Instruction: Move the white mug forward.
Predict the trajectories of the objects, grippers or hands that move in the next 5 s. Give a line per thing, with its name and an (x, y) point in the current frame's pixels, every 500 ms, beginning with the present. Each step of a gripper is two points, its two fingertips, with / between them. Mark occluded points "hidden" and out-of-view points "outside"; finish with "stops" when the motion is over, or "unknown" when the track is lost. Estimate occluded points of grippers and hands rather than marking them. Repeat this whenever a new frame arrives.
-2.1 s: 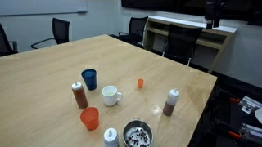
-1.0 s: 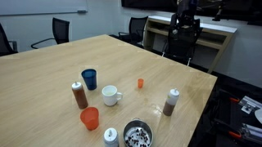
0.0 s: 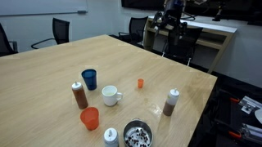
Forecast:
gripper: (175, 44)/(157, 37) (153, 49)/(136, 40) (152, 50)/(134, 42) (146, 61)/(132, 53) (150, 71)/(134, 63) (146, 74)/(132, 67) (145, 97)/(132, 88) (146, 98)/(132, 89) (139, 100)/(130, 92) (129, 103)/(125, 93) (127, 102)/(124, 92)

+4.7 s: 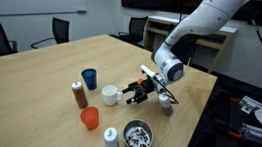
half-full squeeze bottle with yellow label: (166, 105) (167, 104) (168, 103) (169, 102) (170, 102) (170, 102) (170, 103) (169, 104) stops
gripper: (127, 103)/(123, 93) (128, 101)/(124, 92) (129, 100)/(125, 91) (133, 101)/(127, 92) (140, 95)/(130, 87) (137, 93)/(127, 86) (127, 100)/(121, 91) (123, 100)/(119, 91) (122, 99)/(119, 93) (119, 97)/(118, 95) (118, 96)/(118, 95)

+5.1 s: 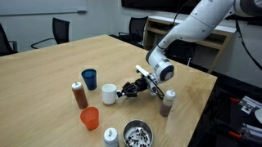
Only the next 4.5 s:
white mug: (110, 94) (115, 96) (127, 99) (136, 98) (147, 100) (147, 104) (147, 109) (148, 112) stops
gripper: (118, 96)/(118, 95) (124, 96)/(123, 95) (136, 97)/(134, 96) (143, 92)/(141, 91) (158, 97)/(155, 96) (161, 100)/(158, 99) (157, 104)/(155, 104) (157, 106)/(152, 104) (159, 106)/(149, 103) (160, 106)/(144, 101)

